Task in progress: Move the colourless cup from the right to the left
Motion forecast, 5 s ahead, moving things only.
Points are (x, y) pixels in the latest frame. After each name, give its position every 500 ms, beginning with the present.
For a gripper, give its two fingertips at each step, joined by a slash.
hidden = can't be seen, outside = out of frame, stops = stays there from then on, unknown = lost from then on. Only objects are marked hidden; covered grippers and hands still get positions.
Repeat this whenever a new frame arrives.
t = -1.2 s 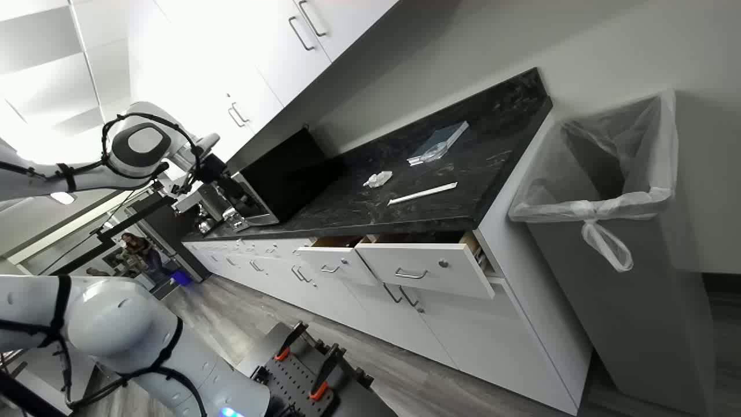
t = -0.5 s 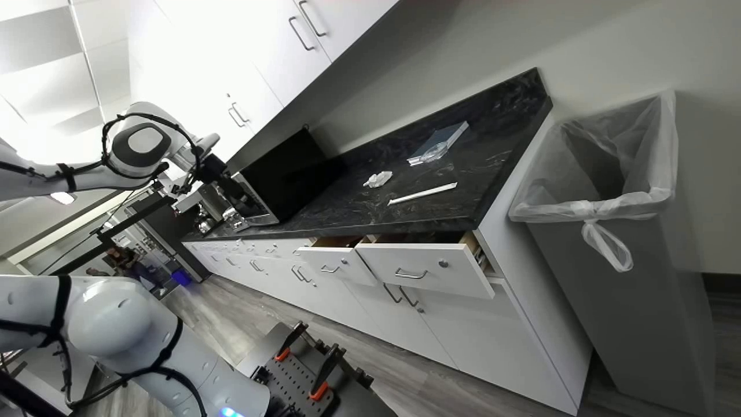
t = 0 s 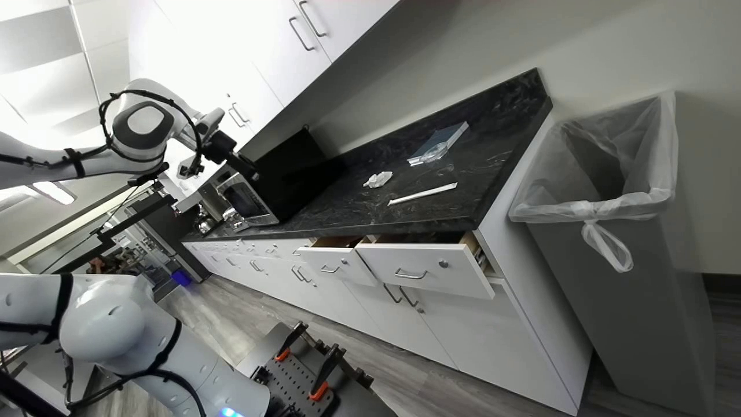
clear plastic cup: (437, 158) (437, 158) (437, 158) (437, 158) (437, 158) (437, 158) (437, 158) (437, 158) (433, 157) (420, 156) (406, 155)
gripper: (268, 183)/(267, 179) (302, 148)/(302, 144) (311, 147)/(309, 145) (363, 130)/(348, 135) (383, 129)/(365, 136) (390, 130)/(372, 140) (419, 144)/(400, 153) (430, 148)/(411, 157) (434, 161)/(423, 166) (431, 157)/(430, 158) (414, 156)/(413, 157)

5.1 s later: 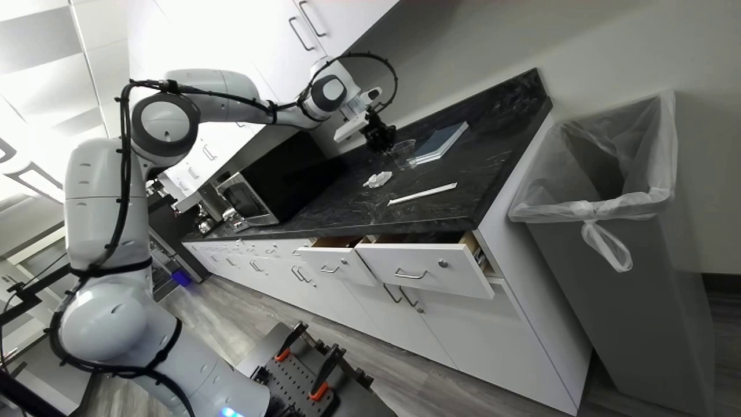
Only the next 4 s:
clear plastic cup: (403, 155) (348, 166) (335, 169) (337, 175) (339, 182) (341, 189) stops
gripper: (397, 157)/(395, 157) (334, 169)/(333, 169) (327, 172)/(326, 172) (332, 178)/(331, 179) (331, 186)/(330, 187) (335, 195)/(334, 196) (336, 193)/(331, 198) (325, 180)/(313, 193) (304, 165)/(287, 180)

